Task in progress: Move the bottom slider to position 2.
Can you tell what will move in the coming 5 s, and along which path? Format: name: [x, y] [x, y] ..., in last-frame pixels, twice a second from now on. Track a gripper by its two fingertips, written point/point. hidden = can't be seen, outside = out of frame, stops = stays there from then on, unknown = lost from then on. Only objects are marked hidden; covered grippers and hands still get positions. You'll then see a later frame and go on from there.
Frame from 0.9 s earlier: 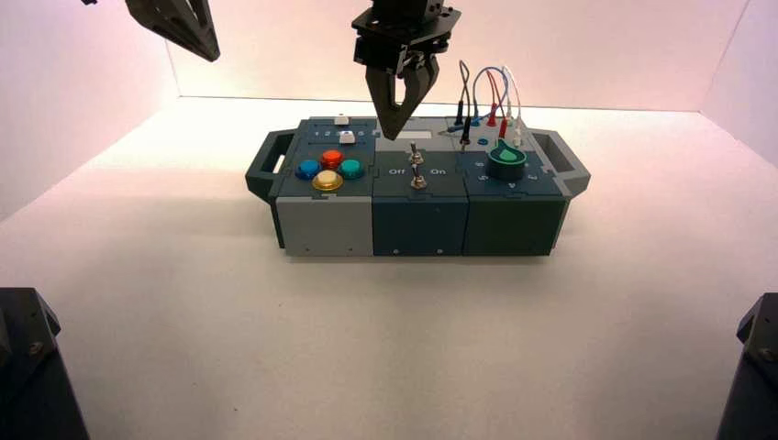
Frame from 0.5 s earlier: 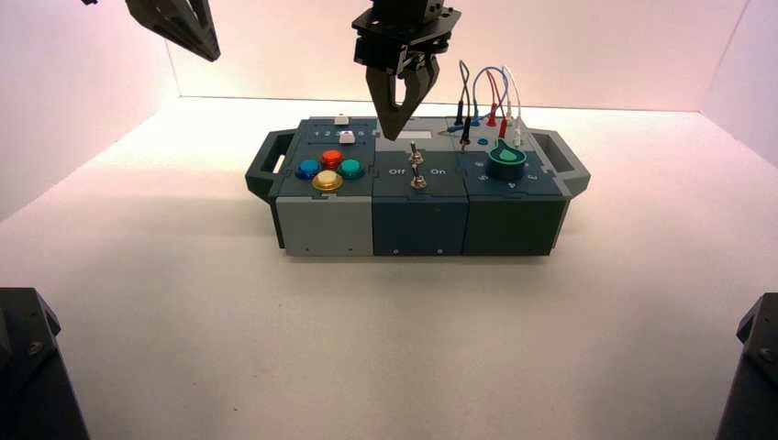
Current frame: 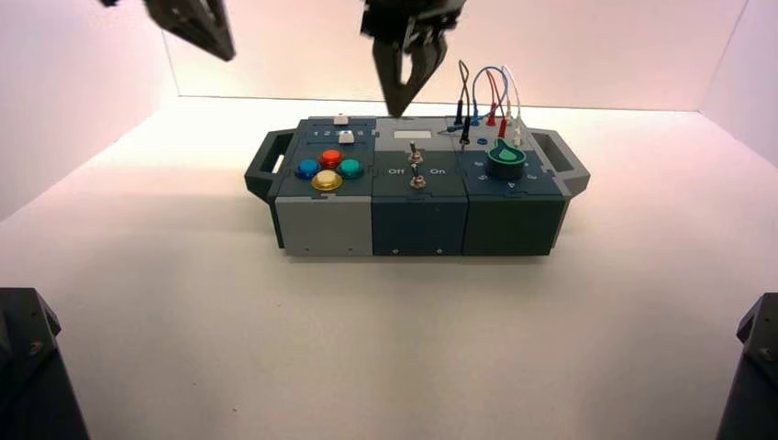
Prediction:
white slider knob: [346, 137] [346, 137] [346, 137] [346, 137] [346, 137] [346, 137] [344, 137] [340, 137] [336, 137] [331, 137] [328, 137]
robot's left gripper: [221, 48]/[221, 48] [270, 55]/[270, 55] [283, 43]/[283, 43] [339, 100]/[340, 100] [355, 117]/[355, 117] [359, 125]/[359, 125] [359, 127]/[359, 127] [357, 130]/[357, 130] [351, 131]/[351, 131] stops
robot's right gripper: [399, 112]/[399, 112] [451, 64]/[451, 64] [484, 65]/[484, 65] [527, 49]/[527, 49] [527, 61]/[527, 61] [525, 37]/[525, 37] [525, 38]/[525, 38] stops

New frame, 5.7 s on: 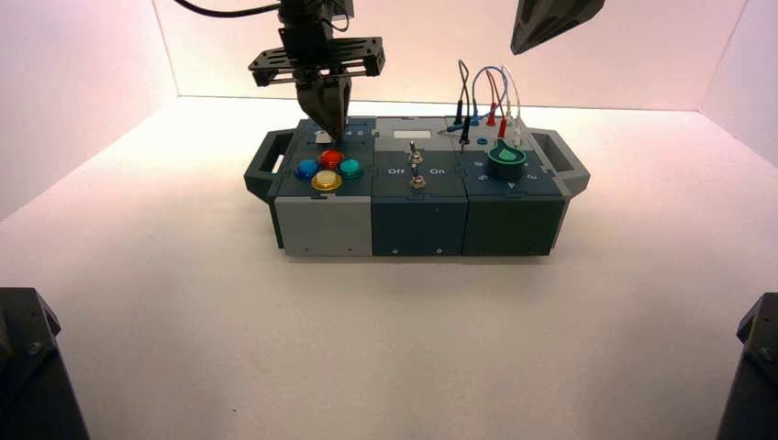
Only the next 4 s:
robot's left gripper: [338, 131]/[339, 131] [340, 106]/[340, 106] [316, 107]/[316, 107] [312, 110]/[312, 110] [313, 129]/[313, 129] [314, 132]/[314, 132] [311, 111]/[311, 111] [302, 78]/[302, 78] [304, 57]/[304, 57]

